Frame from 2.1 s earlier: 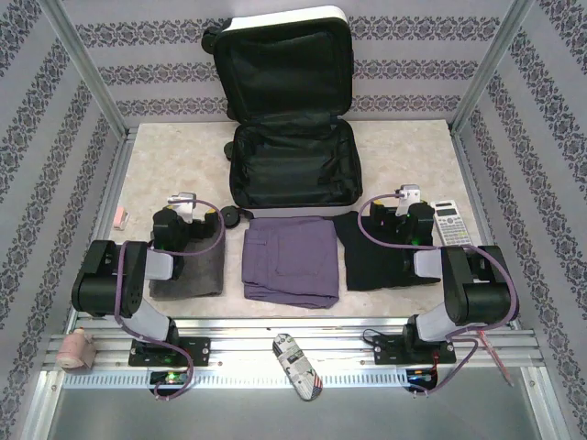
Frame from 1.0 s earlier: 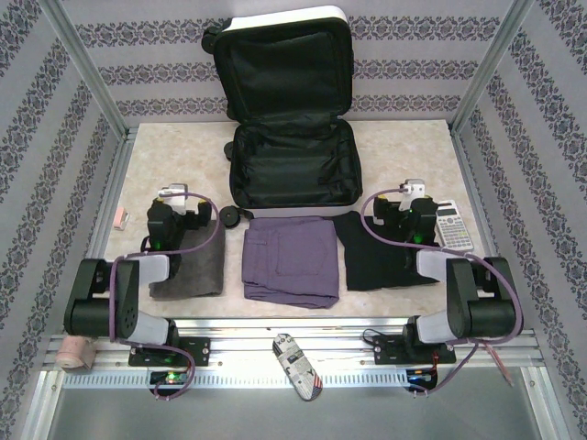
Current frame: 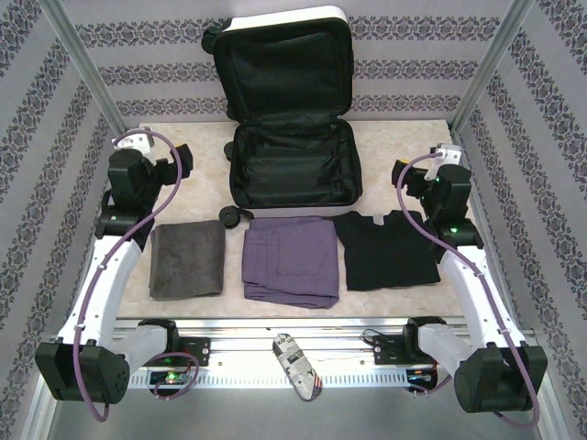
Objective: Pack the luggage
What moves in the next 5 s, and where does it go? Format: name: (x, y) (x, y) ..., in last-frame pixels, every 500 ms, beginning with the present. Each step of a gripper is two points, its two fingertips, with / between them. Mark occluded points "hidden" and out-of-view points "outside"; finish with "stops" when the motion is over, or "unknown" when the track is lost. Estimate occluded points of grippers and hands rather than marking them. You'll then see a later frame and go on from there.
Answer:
folded purple pants: (291, 261) (291, 261) (291, 261) (291, 261) (291, 261) (293, 261) (293, 259) (291, 246) (295, 209) (296, 175) (295, 163)
robot's left gripper: (145, 155)/(181, 148) (197, 194)/(230, 189) (222, 256)/(253, 250) (236, 268)/(265, 261) (246, 269)/(272, 263) (253, 269)/(269, 265) (260, 266)/(262, 266) (258, 249)/(261, 248) (261, 221)/(264, 220) (271, 168)/(274, 167) (268, 161)/(271, 160)
robot's right gripper: (403, 162)/(439, 168) (360, 181)/(390, 181) (324, 243)/(348, 243) (323, 253)/(344, 256) (320, 259)/(340, 261) (322, 260)/(336, 262) (320, 258)/(320, 258) (317, 242)/(317, 242) (314, 211)/(314, 211) (318, 161)/(318, 162) (313, 152)/(314, 152)

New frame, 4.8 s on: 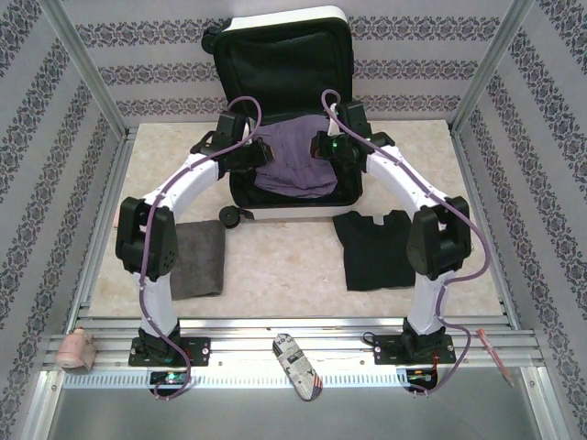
folded purple pants: (295, 157) (295, 171) stops
folded black shirt: (387, 250) (387, 250) (387, 250) (387, 250) (382, 251) (360, 255) (354, 254) (348, 254) (345, 254) (335, 254) (334, 253)
robot's left gripper: (267, 157)/(269, 156) (258, 165)/(275, 156) (251, 150)/(269, 142) (243, 177)/(262, 170) (252, 196)/(271, 192) (264, 211)/(284, 207) (277, 239)/(298, 237) (295, 255)/(316, 254) (298, 258)/(319, 257) (304, 255)/(325, 254) (315, 253)/(316, 253)
robot's right gripper: (313, 148)/(313, 148) (310, 159)/(326, 161) (322, 158)/(343, 161) (356, 202)/(380, 205) (352, 247)/(375, 254) (307, 257)/(329, 260) (331, 235)/(354, 240) (373, 241)/(400, 252) (359, 247)/(384, 256) (346, 252)/(367, 259) (350, 257)/(351, 257)

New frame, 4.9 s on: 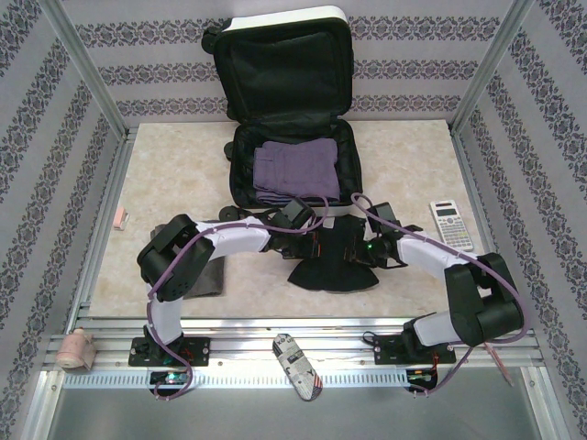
folded black shirt: (334, 254) (333, 251) (319, 218) (305, 185) (296, 169) stops
robot's left gripper: (315, 254)/(315, 254) (315, 246)/(317, 246) (315, 213)/(317, 213) (287, 174)/(288, 174) (275, 158)/(276, 158) (258, 163)/(275, 160) (255, 151)/(273, 147) (275, 156)/(292, 152) (275, 167)/(291, 163) (273, 165)/(289, 161) (256, 139)/(275, 136)
robot's right gripper: (348, 257)/(355, 259) (350, 249)/(351, 250) (345, 211)/(346, 211) (327, 178)/(328, 178) (314, 160)/(316, 161) (319, 164)/(335, 169) (322, 152)/(336, 156) (310, 162)/(318, 164) (311, 168)/(318, 170) (310, 168)/(318, 171) (310, 150)/(323, 155)

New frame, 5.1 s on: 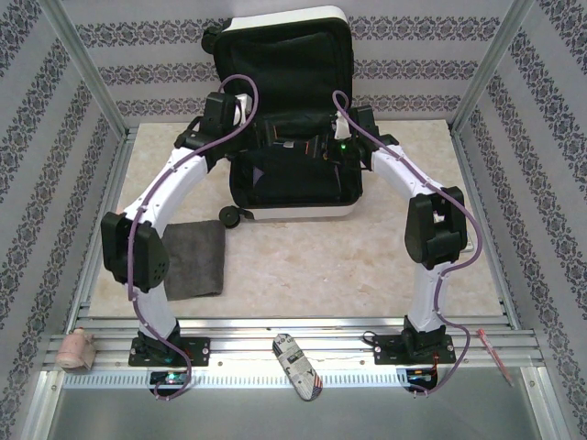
folded gray towel: (187, 260) (187, 260) (187, 260) (187, 260) (212, 265) (226, 267) (227, 267) (228, 267) (229, 266) (232, 265) (238, 251)
robot's left gripper: (250, 137)/(270, 134) (214, 180)/(238, 178) (190, 252)/(213, 245) (207, 263)/(228, 257) (229, 263)/(247, 260) (247, 257)/(268, 256) (213, 250)/(241, 242) (193, 301)/(219, 286) (200, 290)/(224, 274) (205, 286)/(226, 273) (218, 276)/(224, 272)
robot's right gripper: (309, 150)/(323, 155) (303, 174)/(318, 176) (305, 204)/(320, 205) (304, 203)/(320, 205) (306, 201)/(322, 203) (291, 223)/(306, 221) (265, 248)/(282, 242) (244, 252)/(262, 242) (244, 263)/(259, 254) (246, 265)/(256, 259) (250, 261)/(252, 260)

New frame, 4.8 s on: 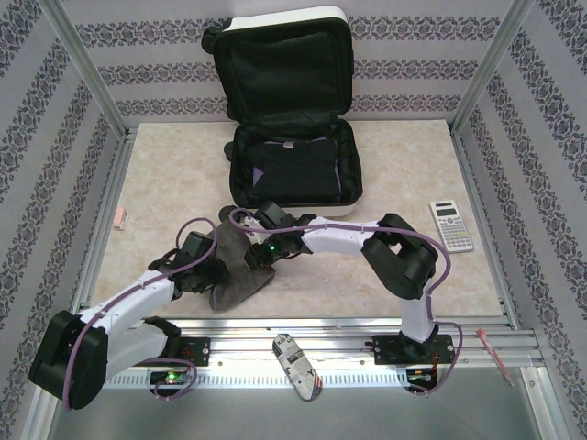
folded gray towel: (234, 264) (243, 232) (252, 201) (287, 157) (296, 158) stops
robot's left gripper: (217, 278)/(224, 273) (217, 265)/(223, 261) (227, 220)/(234, 218) (275, 157)/(281, 156) (281, 162)/(287, 160) (276, 165)/(285, 163) (271, 164)/(285, 160) (256, 136)/(273, 130) (277, 138)/(293, 133) (283, 164)/(299, 158) (279, 167)/(294, 161)
robot's right gripper: (249, 264)/(254, 261) (248, 252)/(250, 251) (259, 215)/(260, 215) (296, 165)/(297, 165) (310, 170)/(311, 170) (315, 171)/(316, 171) (313, 169)/(317, 170) (313, 162)/(324, 164) (314, 153)/(324, 155) (310, 162)/(318, 164) (311, 171)/(318, 174)

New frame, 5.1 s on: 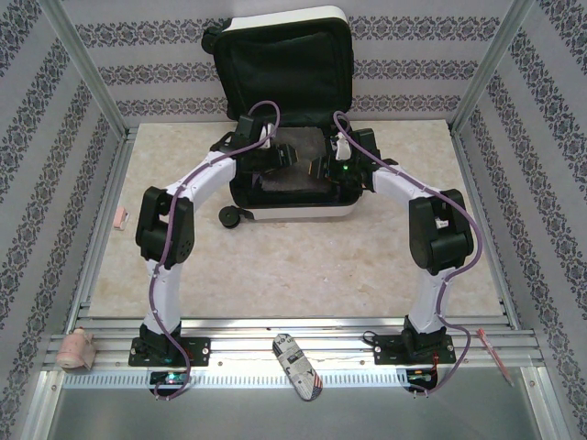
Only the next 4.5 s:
robot's left gripper: (278, 166)/(293, 160) (276, 151)/(290, 145) (279, 140)/(294, 135) (277, 148)/(291, 142) (257, 157)/(273, 152) (232, 199)/(249, 194) (229, 212)/(246, 207) (224, 216)/(242, 211) (217, 214)/(236, 209) (207, 211)/(228, 206)
robot's right gripper: (311, 170)/(318, 173) (313, 158)/(321, 161) (308, 136)/(315, 139) (309, 142)/(315, 146) (320, 130)/(328, 133) (351, 74)/(361, 76) (351, 37)/(369, 40) (342, 41)/(350, 41) (349, 44)/(349, 44) (358, 63)/(358, 63)

